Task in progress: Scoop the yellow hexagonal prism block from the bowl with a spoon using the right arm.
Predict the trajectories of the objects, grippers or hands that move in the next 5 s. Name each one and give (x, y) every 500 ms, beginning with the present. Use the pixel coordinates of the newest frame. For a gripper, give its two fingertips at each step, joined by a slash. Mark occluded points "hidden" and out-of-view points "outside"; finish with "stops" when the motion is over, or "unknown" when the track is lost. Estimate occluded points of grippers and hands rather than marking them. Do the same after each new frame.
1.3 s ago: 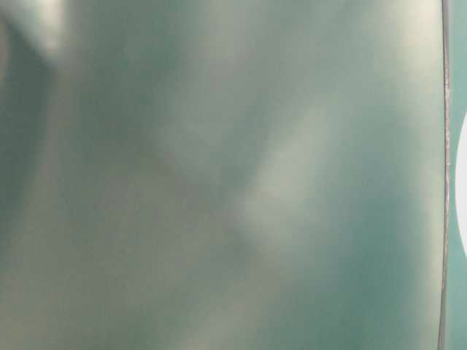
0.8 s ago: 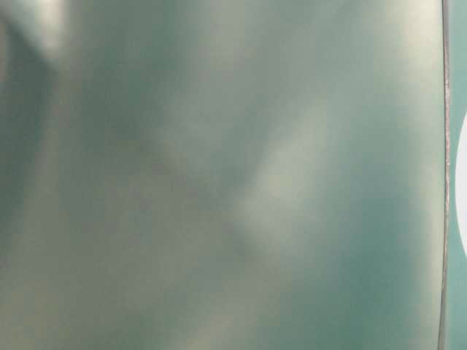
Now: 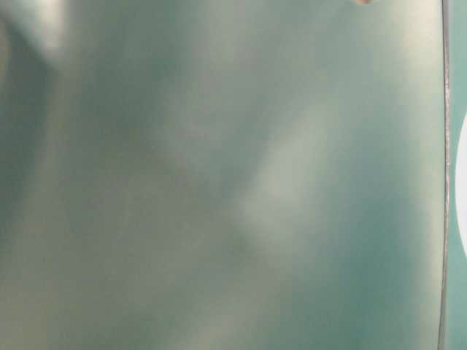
red plastic spoon: hidden hidden hidden hidden hidden hidden hidden (453, 44) (451, 54) (447, 72) (444, 90)
robot's right gripper: outside/(364, 2) outside outside outside outside outside outside outside outside (373, 43)/(373, 54) (399, 80)/(399, 85)

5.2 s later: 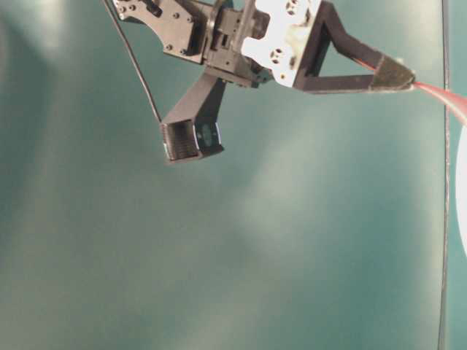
red plastic spoon: (442, 96) (453, 88) (428, 72) hidden hidden hidden hidden (462, 149) (400, 162) (354, 149) (352, 150)
yellow hexagonal prism block: hidden hidden hidden hidden hidden hidden hidden hidden (394, 190) (346, 168) (344, 169)
robot's right gripper: (408, 79)/(406, 82) (442, 84)/(436, 86) outside/(463, 87) outside outside (465, 181)/(454, 173) outside/(458, 175) (453, 148)/(442, 144) (366, 95)/(363, 99) (332, 86)/(332, 91) (320, 92)/(320, 98)

